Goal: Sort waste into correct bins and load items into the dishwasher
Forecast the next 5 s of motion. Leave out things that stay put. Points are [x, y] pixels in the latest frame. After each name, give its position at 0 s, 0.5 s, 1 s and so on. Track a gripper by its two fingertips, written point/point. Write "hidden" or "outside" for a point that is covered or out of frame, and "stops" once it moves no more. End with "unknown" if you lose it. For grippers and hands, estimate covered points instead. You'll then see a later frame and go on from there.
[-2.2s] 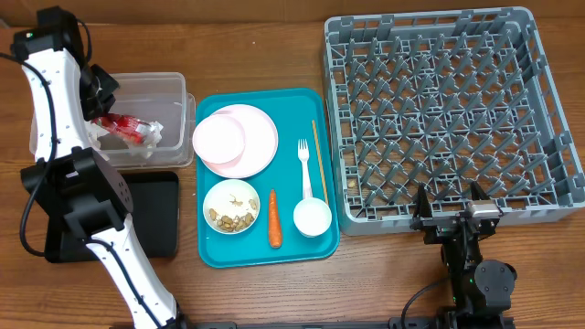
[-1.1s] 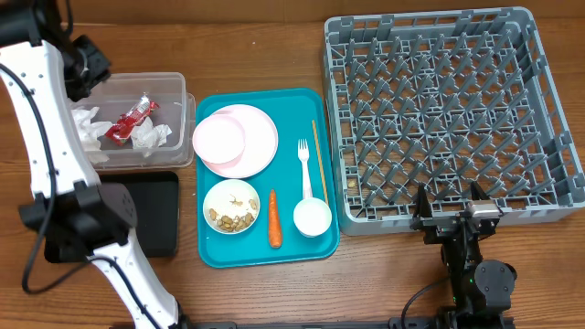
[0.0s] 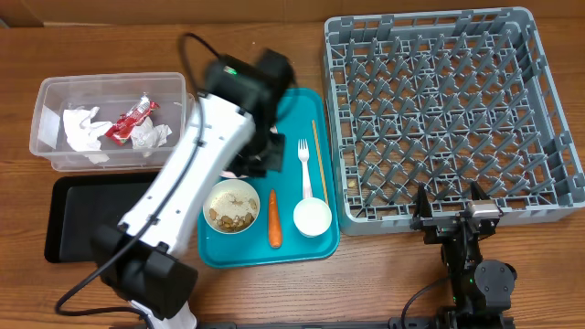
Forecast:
robot's left gripper: [255, 178]/[257, 178] [272, 186]/[274, 186] [269, 191]/[270, 191] [258, 185]/[261, 185] [266, 208]/[272, 208] [267, 214]/[279, 213] [263, 220]/[281, 218] [265, 218]/[283, 216] [268, 220]/[285, 219] [267, 221]/[285, 220] [264, 225]/[282, 224]

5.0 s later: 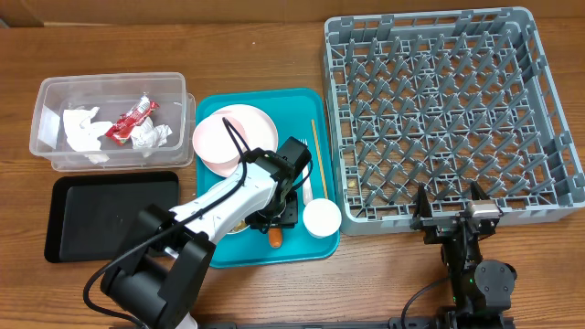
orange carrot: [274, 219] [274, 219] [275, 219] [278, 208] [285, 185] [216, 150] [104, 170] [86, 209] [95, 234] [98, 244] [97, 249]
robot's left gripper: [264, 225]/[282, 224] [265, 224]/[284, 223] [268, 225]/[279, 224] [268, 225]/[278, 225] [280, 191]/[289, 191] [213, 158]/[222, 155] [89, 175]/[97, 165] [89, 219]/[93, 209] [102, 243]/[104, 234] [98, 250]/[102, 230] [105, 238]/[106, 235]

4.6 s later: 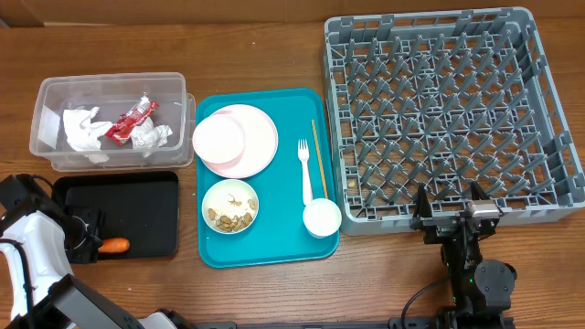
robot's left gripper: [97, 252]/[102, 228] [111, 234]/[111, 234] [131, 180]/[131, 180] [218, 161]/[218, 160] [252, 179]/[257, 178] [257, 195]/[258, 195] [253, 197]/[262, 197] [254, 201]/[263, 200] [252, 201]/[262, 200] [252, 210]/[257, 210] [247, 200]/[254, 199]

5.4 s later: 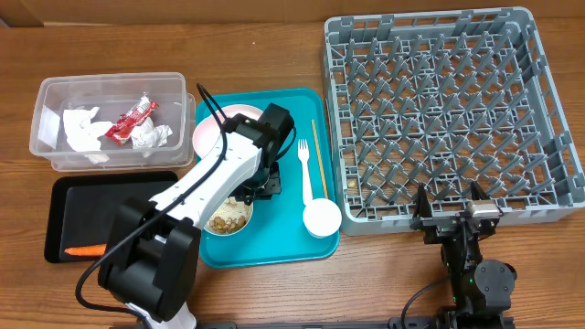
robot's left gripper: [246, 197]/[256, 196] [248, 202]/[255, 202] [249, 202]/[256, 202] [249, 203]/[257, 202] [248, 203]/[258, 202] [248, 203]/[258, 203] [249, 203]/[257, 203] [249, 204]/[257, 203] [248, 210]/[254, 209] [249, 205]/[255, 205] [250, 203]/[256, 203]

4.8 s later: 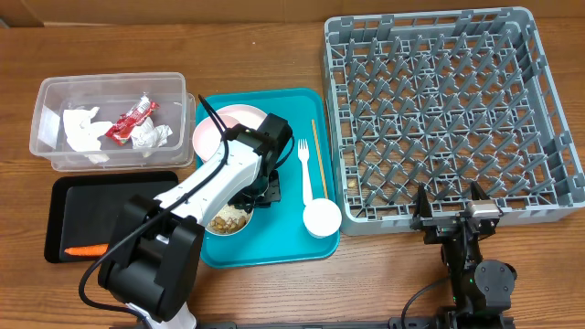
white bowl: [225, 208] [226, 206] [224, 204] [220, 191] [198, 184] [147, 184] [124, 194] [114, 209] [104, 200] [99, 184] [102, 176]
rice and peanuts: [226, 213] [227, 212] [224, 210] [220, 198] [198, 191] [147, 190] [123, 200] [113, 216] [109, 221] [112, 220] [116, 221]
robot's left gripper: [249, 205]/[256, 204] [251, 204]/[255, 203] [247, 212]/[247, 212] [247, 196]/[247, 196] [232, 181]/[233, 181] [158, 168]/[158, 168] [145, 191]/[145, 191] [123, 196]/[123, 196] [106, 193]/[106, 193] [104, 181]/[104, 181] [103, 176]/[103, 176]

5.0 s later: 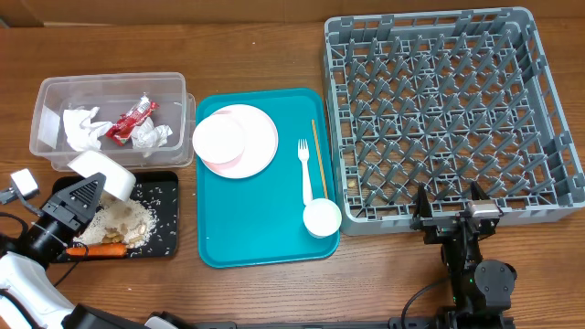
white bowl: [101, 176] [103, 173] [101, 170] [103, 171] [105, 172] [106, 173] [107, 172] [121, 167] [143, 163] [208, 171] [227, 190]
robot's left gripper: [103, 176]/[103, 176] [104, 174]/[104, 174] [101, 172]/[101, 172] [100, 171]/[100, 171] [102, 172]/[102, 172] [103, 173]/[103, 173] [103, 174]/[103, 173] [107, 177]/[107, 177] [147, 153]/[147, 153] [237, 174]/[238, 174] [267, 203]/[267, 203]

